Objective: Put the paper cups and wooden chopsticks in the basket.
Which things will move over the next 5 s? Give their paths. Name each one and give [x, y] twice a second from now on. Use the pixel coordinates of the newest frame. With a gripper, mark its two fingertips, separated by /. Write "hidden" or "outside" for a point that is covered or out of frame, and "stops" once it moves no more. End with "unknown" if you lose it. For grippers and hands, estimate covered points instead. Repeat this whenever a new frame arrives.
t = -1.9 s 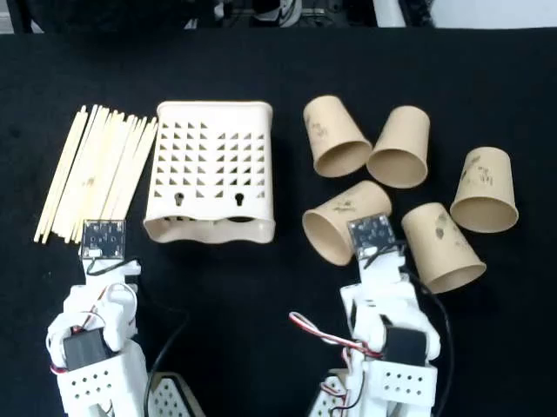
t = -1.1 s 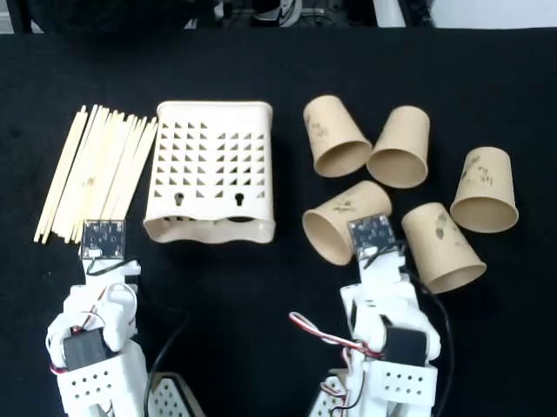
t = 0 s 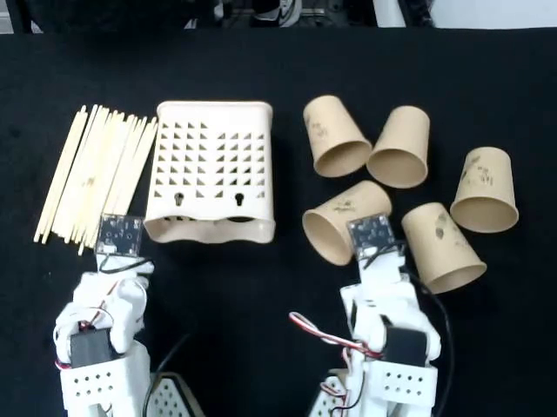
beige plastic basket: [211, 171] [211, 171] [211, 170] [210, 163] [218, 161] [235, 200] [229, 208] [224, 217] [218, 225] stops
left gripper: [132, 271]/[141, 271] [132, 238]/[172, 235] [133, 219]/[166, 217] [140, 202]/[165, 201] [154, 191]/[164, 192] [157, 193]/[166, 192] [127, 202]/[139, 200] [97, 210]/[111, 207] [68, 219]/[84, 215] [89, 248]/[102, 243] [104, 268]/[115, 264]
right gripper: [369, 270]/[376, 268] [369, 270]/[377, 267] [369, 270]/[377, 267] [369, 270]/[377, 267] [369, 270]/[377, 267] [370, 270]/[378, 267] [375, 266]/[391, 254] [381, 262]/[404, 241] [386, 258]/[418, 228] [348, 247]/[377, 215] [333, 238]/[363, 197]

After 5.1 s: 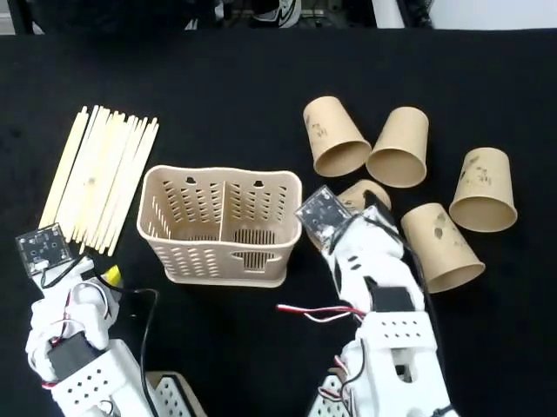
brown paper cup: [346, 221] [339, 226] [352, 221] [298, 181] [269, 181] [262, 187] [260, 195] [259, 203] stops
brown paper cup: [442, 248] [442, 248] [442, 248] hidden [442, 248] hidden hidden hidden [441, 248] [425, 249] [412, 260]
right gripper: [338, 236]/[369, 193] [346, 232]/[354, 224] [381, 203]/[390, 196] [325, 157]/[343, 152] [300, 169]/[313, 161] [326, 181]/[346, 164] [364, 193]/[395, 165] [403, 205]/[444, 167] [445, 262]/[470, 223] [436, 259]/[448, 238] [431, 266]/[440, 251]

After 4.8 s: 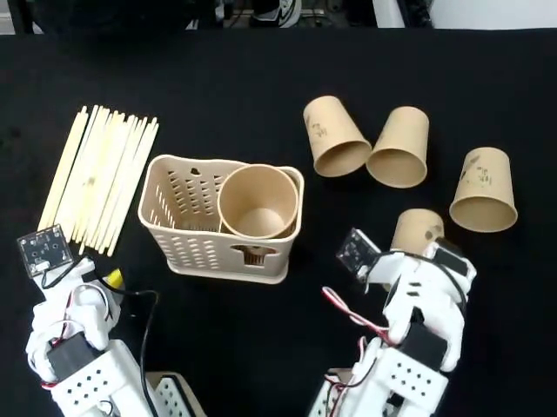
brown paper cup: [416, 253] [405, 271] [389, 237] [314, 218] [267, 222] [261, 198] stops
brown paper cup: [399, 148] [399, 148] [399, 148] [399, 148] [399, 148] [399, 148] [399, 148] [399, 148] [399, 148] [396, 146] [381, 163]
brown paper cup: [335, 137] [335, 137] [335, 137] [335, 137] [335, 137] hidden [335, 137] [335, 137] [335, 137] [331, 136] [268, 130]
right gripper: [433, 259]/[441, 242] [428, 277]/[438, 264] [412, 238]/[424, 229] [338, 205]/[350, 196] [286, 199]/[297, 189] [289, 190]/[302, 181] [317, 186]/[340, 168] [390, 184]/[422, 160] [409, 178]/[439, 157] [415, 169]/[425, 162] [402, 182]/[411, 175]

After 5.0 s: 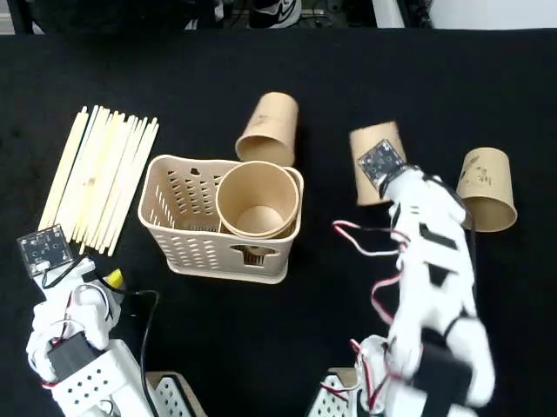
brown paper cup: [381, 163] [368, 204] [393, 205] [418, 207] [431, 179] [385, 189] [325, 192] [288, 202] [278, 201] [268, 196] [263, 196]
brown paper cup: [268, 130] [253, 127] stops
right gripper: [402, 182]/[411, 175] [398, 223]/[406, 218] [423, 226]/[433, 220] [449, 228]/[459, 222] [470, 199]/[481, 190] [443, 199]/[455, 187] [377, 188]/[387, 177] [337, 193]/[346, 182] [326, 191]/[335, 180] [315, 185]/[326, 174] [323, 179]/[341, 162]

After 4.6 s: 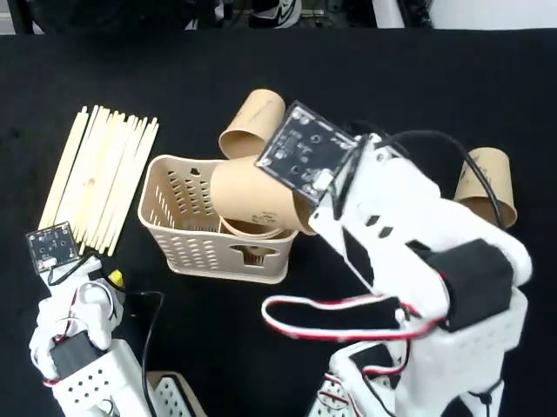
brown paper cup: [484, 191] [484, 191] [484, 191] [484, 191] [482, 191] [480, 195] [475, 206] [471, 217] [498, 222] [428, 222] [346, 200]
right gripper: [313, 184]/[324, 173] [325, 178]/[345, 159] [337, 171]/[366, 145] [428, 188]/[462, 153] [470, 204]/[500, 169] [488, 213]/[512, 181] [486, 216]/[503, 192] [485, 220]/[493, 202] [520, 231]/[530, 214] [446, 223]/[458, 214] [374, 209]/[386, 200]

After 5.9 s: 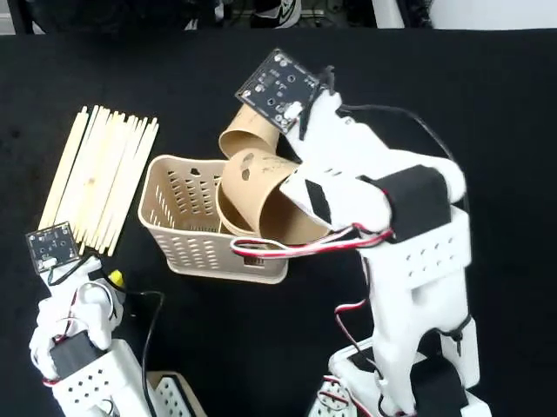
beige plastic basket: [221, 218] [221, 218] [221, 218] [221, 218] [221, 218] [221, 218] [221, 218] [221, 218] [221, 218] [215, 218] [206, 217]
brown paper cup: [259, 203] [259, 203] [259, 203] [259, 203] [259, 203] [259, 203] [259, 203] [259, 203] [259, 203] [250, 201] [238, 199]
brown paper cup: [258, 201] [258, 201] [258, 201] [258, 201] [258, 201] [258, 201] [258, 201] [258, 201] [258, 201] [249, 199] [237, 196]
brown paper cup: [257, 199] [257, 199] [257, 199] [257, 199] [257, 199] [257, 199] [257, 199] [257, 199] [257, 199] [248, 197] [236, 195]
brown paper cup: [274, 198] [267, 198] [260, 197] [257, 197] [257, 197] [257, 197] [257, 198] [257, 198] [257, 198] [247, 196] [235, 194]
left gripper: [109, 273]/[118, 269] [109, 273]/[118, 269] [109, 273]/[118, 269] [109, 273]/[118, 269] [109, 273]/[118, 269] [109, 273]/[118, 269] [109, 273]/[118, 269] [87, 254]/[95, 250] [64, 223]/[73, 218] [95, 194]/[113, 191] [117, 172]/[146, 169]
right gripper: [288, 186]/[299, 175] [276, 170]/[300, 150] [263, 155]/[300, 125] [307, 157]/[331, 140] [354, 169]/[366, 163] [315, 193]/[323, 190] [278, 209]/[285, 207] [320, 195]/[327, 192] [384, 172]/[392, 171] [395, 176]/[403, 174] [393, 182]/[401, 180]

